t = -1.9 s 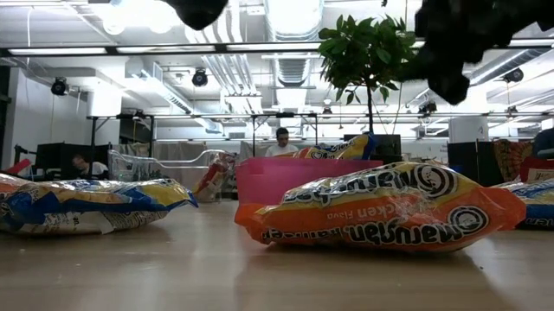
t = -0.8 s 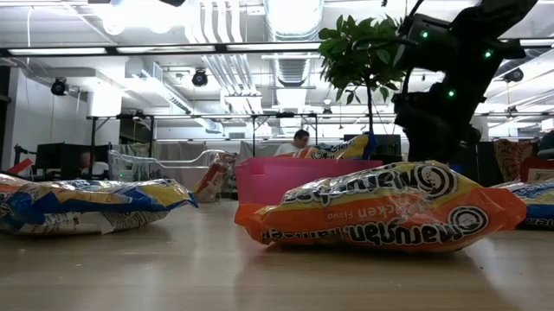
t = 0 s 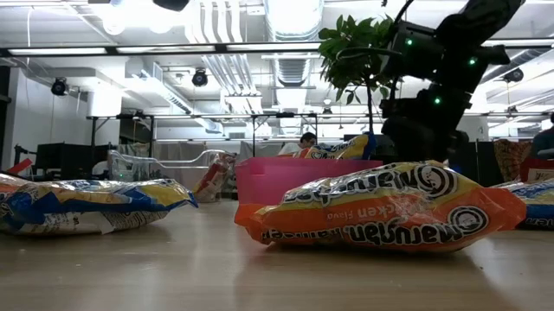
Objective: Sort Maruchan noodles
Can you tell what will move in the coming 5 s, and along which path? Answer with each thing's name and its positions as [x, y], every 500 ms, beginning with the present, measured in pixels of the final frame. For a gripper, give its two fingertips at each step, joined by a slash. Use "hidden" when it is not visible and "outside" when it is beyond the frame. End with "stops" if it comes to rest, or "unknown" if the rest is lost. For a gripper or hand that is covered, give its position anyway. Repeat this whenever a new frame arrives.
red ramen packet: hidden hidden hidden [404, 121] [372, 76] [309, 32] [247, 35] [211, 60] [197, 93] [189, 128] [186, 149]
robot's left gripper: outside outside outside [188, 14]/[188, 14] outside [154, 4]/[154, 4] outside outside outside outside outside
robot's right gripper: [395, 184]/[409, 181] [396, 207]/[407, 202] [409, 188]/[410, 187] [404, 128]/[404, 128] [387, 45]/[387, 46] outside [256, 15]/[257, 16] [218, 48]/[219, 49] [211, 73]/[211, 73] [200, 111]/[201, 111] [193, 129]/[195, 131]

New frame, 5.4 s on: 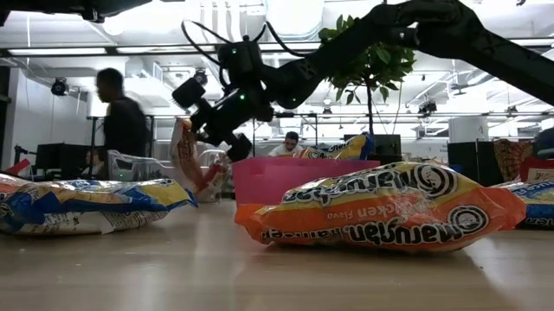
red ramen packet: [187, 157] [173, 175] [158, 183] [151, 186] [151, 186] [151, 186] [151, 186] [151, 186] hidden [151, 186] hidden
blue soy sauce ramen packet: [91, 207] [91, 207] [91, 207] [91, 207] [91, 207] [91, 207] [91, 207] [94, 200] [114, 193] [154, 181] [178, 164]
robot's left gripper: outside outside outside outside [183, 4]/[183, 4] [156, 87]/[156, 87] [139, 148]/[129, 142] [132, 201]/[111, 202] [130, 198]/[129, 198] [167, 152]/[167, 152] [179, 117]/[179, 117]
robot's right gripper: [195, 130]/[197, 132] [200, 131]/[203, 135] [178, 83]/[186, 95] [201, 17]/[207, 29] [312, 23]/[309, 37] [358, 41]/[353, 53] [361, 50]/[356, 62] [361, 51]/[356, 63] [356, 48]/[354, 61] [322, 23]/[323, 36] [274, 41]/[289, 74]

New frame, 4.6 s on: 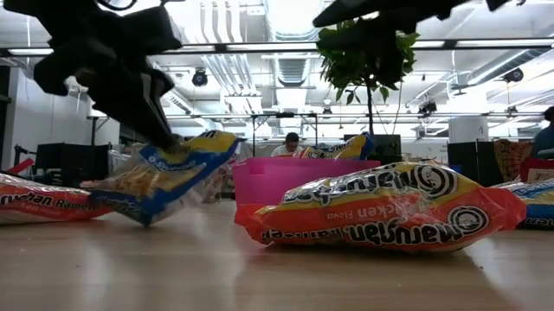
blue soy sauce ramen packet: [164, 177] [182, 161] [183, 152] [195, 136] [214, 118] [260, 90] [290, 113] [294, 173] stops
robot's left gripper: [169, 144]/[169, 144] [179, 117]/[179, 117] [178, 106]/[178, 106] [192, 83]/[192, 83] [197, 75]/[197, 75] [188, 34]/[175, 32] [185, 14]/[181, 13] [180, 32]/[174, 32] [182, 39]/[176, 42] [202, 37]/[196, 35] [242, 36]/[235, 29]
robot's right gripper: [313, 25]/[315, 41] [261, 40]/[277, 73] [243, 55]/[257, 86] [211, 81]/[229, 108] [212, 94]/[214, 95] [245, 58]/[245, 58] [280, 59]/[280, 59] [278, 79]/[278, 79] [329, 84]/[329, 84] [456, 131]/[456, 131] outside

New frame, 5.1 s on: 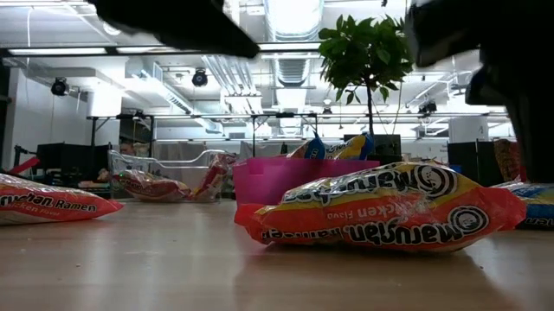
orange chicken ramen packet: [382, 208] [382, 208] [378, 207] [364, 203] [343, 198] [331, 180] [309, 46] [305, 74] [313, 106] [321, 138] [327, 165]
robot's left gripper: [252, 53]/[246, 49] [273, 143]/[273, 143] [304, 177]/[304, 177] [298, 216]/[298, 216] [299, 216]/[299, 216] [293, 181]/[293, 181] [226, 47]/[226, 47] [184, 23]/[184, 23] [175, 13]/[175, 13] [176, 16]/[176, 16] [178, 6]/[178, 6]
robot's right gripper: outside [447, 136]/[447, 137] [505, 186]/[518, 201] [386, 138]/[411, 192] [328, 140]/[353, 186] [342, 147]/[343, 149] [316, 16]/[316, 19] [310, 58]/[310, 58] [329, 89]/[329, 89] [324, 127]/[324, 127] [322, 143]/[324, 142]

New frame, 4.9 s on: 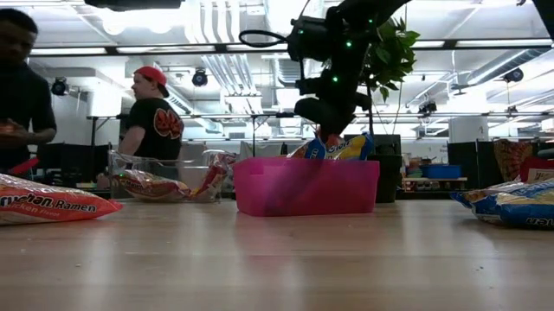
red ramen packet: [547, 180] [547, 180] [547, 180] [547, 180] [547, 180] [547, 180] [547, 183] hidden [502, 175] [468, 135] [376, 43]
robot's left gripper: [179, 5]/[179, 5] [173, 36]/[173, 36] [174, 33]/[174, 33] outside [176, 22]/[176, 22] [194, 4]/[194, 4] outside outside outside [187, 7]/[187, 7] [164, 37]/[164, 37]
robot's right gripper: [324, 145]/[325, 145] [328, 136]/[332, 134] [311, 84]/[313, 84] [333, 2]/[333, 5] [426, 85]/[425, 90] [545, 133]/[544, 134] outside outside [522, 189]/[522, 189] [456, 119]/[456, 119] outside

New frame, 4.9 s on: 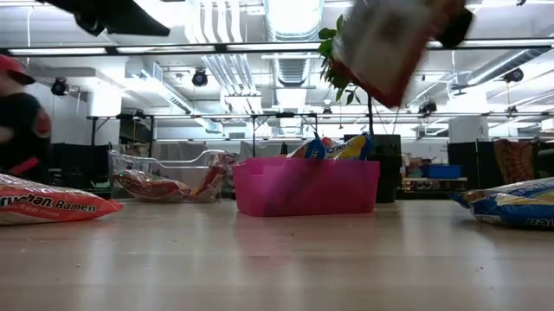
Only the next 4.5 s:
red ramen packet: [394, 41] [304, 50] [233, 71] [198, 112] [184, 145] [184, 161] [184, 170] stops
robot's left gripper: [168, 31]/[168, 31] [151, 18]/[151, 18] [145, 19]/[145, 19] [145, 18]/[145, 18] [147, 19]/[147, 19] [149, 16]/[149, 16] [150, 18]/[150, 18] [157, 19]/[157, 19] [153, 38]/[153, 38] [27, 166]/[27, 166]
robot's right gripper: outside outside [231, 44]/[231, 44] [200, 90]/[200, 90] [191, 130]/[191, 130] [196, 150]/[204, 150] [206, 104]/[221, 103] [217, 76]/[230, 79] [314, 85]/[315, 93] [349, 62]/[347, 74]

